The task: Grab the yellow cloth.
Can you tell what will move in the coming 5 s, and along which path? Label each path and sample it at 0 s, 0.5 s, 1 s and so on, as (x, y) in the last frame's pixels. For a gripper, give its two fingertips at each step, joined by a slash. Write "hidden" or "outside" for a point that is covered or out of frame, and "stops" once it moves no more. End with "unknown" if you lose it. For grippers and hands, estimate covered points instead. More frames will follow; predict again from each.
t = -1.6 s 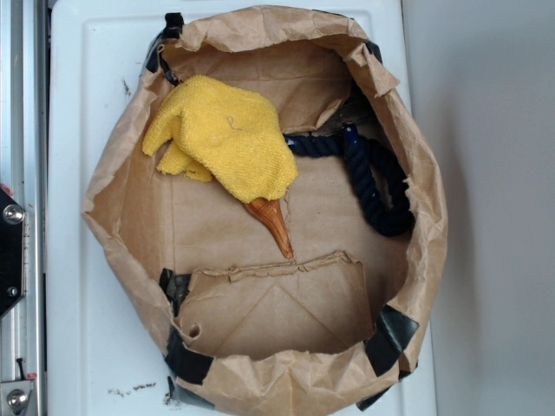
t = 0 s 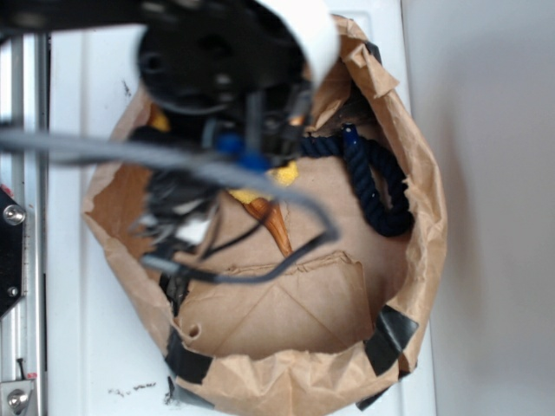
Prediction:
yellow cloth: (225, 136) (228, 138) (231, 140) (234, 141) stops
black robot gripper: (214, 208)/(247, 104) (228, 182)/(252, 107) (241, 155)/(257, 110) (250, 129)/(258, 109) (239, 111)/(247, 85) (229, 107)/(245, 57) (212, 127)/(242, 39) (237, 165)/(263, 79) (239, 186)/(266, 108) (245, 176)/(264, 121) (249, 165)/(257, 139)

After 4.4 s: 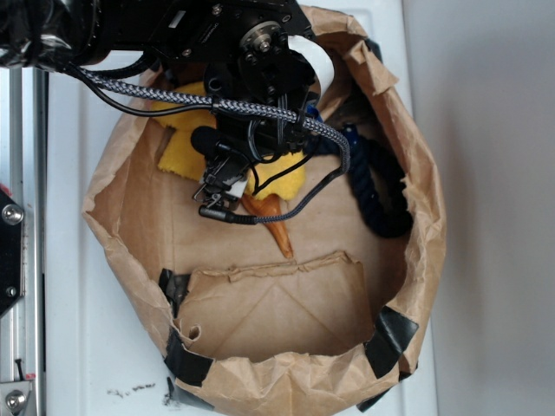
black robot gripper: (244, 178)/(265, 117) (248, 167)/(258, 135) (238, 169)/(250, 134) (225, 153)/(250, 77) (230, 170)/(257, 87) (237, 173)/(260, 104) (244, 163)/(256, 127) (248, 163)/(258, 134) (251, 192)/(277, 120) (260, 177)/(275, 133) (260, 172)/(267, 151)

